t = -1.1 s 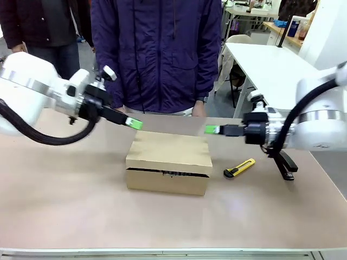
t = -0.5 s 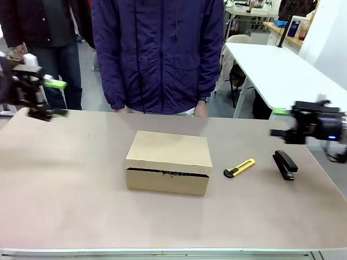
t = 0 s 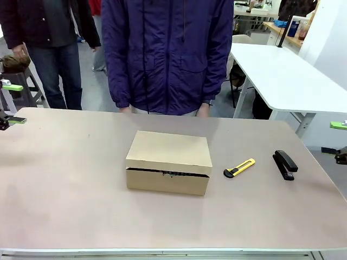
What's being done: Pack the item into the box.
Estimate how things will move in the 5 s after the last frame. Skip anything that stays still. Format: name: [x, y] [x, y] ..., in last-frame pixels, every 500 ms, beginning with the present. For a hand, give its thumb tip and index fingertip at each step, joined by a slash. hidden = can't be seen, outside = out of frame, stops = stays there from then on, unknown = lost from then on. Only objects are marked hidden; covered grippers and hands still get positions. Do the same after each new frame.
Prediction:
brown cardboard box: [169, 163] [169, 163] [169, 163] [169, 163] [167, 162] [168, 153] [171, 145] [179, 141] [179, 138] stops
hand on the left: [133, 119]/[129, 125] [138, 118]/[134, 125] [138, 118]/[134, 125] [138, 97]/[135, 101] [134, 121]/[134, 137] [128, 134]/[140, 154] [129, 137]/[144, 160] [152, 109]/[141, 129] [148, 113]/[143, 140] [148, 115]/[143, 145] [148, 114]/[146, 139]
hand on the right: [197, 120]/[201, 127] [203, 119]/[206, 126] [203, 119]/[207, 126] [201, 98]/[198, 103] [218, 134]/[212, 153] [198, 114]/[192, 132] [186, 99]/[183, 118] [201, 102]/[210, 124] [200, 109]/[213, 129] [204, 112]/[216, 135] [203, 112]/[212, 132]
bystander's left hand: [25, 54]/[24, 59] [27, 54]/[25, 61] [28, 55]/[27, 61] [28, 55]/[27, 61] [28, 55]/[27, 62] [28, 55]/[27, 62] [28, 55]/[27, 62] [28, 55]/[27, 62] [28, 55]/[27, 61] [29, 55]/[27, 61] [32, 48]/[32, 54]

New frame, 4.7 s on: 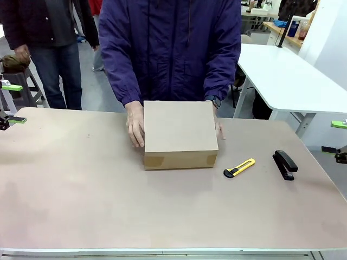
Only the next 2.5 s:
brown cardboard box: [180, 136] [180, 139] [180, 142] stops
hand on the left: [148, 115]/[143, 145] [148, 114]/[148, 135] [148, 114]/[152, 126] [145, 114]/[150, 120] [140, 114]/[140, 122] [137, 115]/[133, 122]
hand on the right: [204, 113]/[216, 135] [202, 112]/[209, 130] [200, 111]/[202, 124] [199, 112]/[199, 121] [201, 115]/[203, 122] [201, 116]/[205, 123]
bystander's left hand: [29, 55]/[28, 61] [34, 44]/[35, 49] [39, 34]/[41, 38] [42, 28]/[46, 31] outside outside
bystander's right hand: [94, 48]/[95, 51] [93, 48]/[94, 51] [92, 48]/[93, 51] [86, 51]/[87, 54] [74, 59]/[76, 62] [67, 64]/[69, 67]

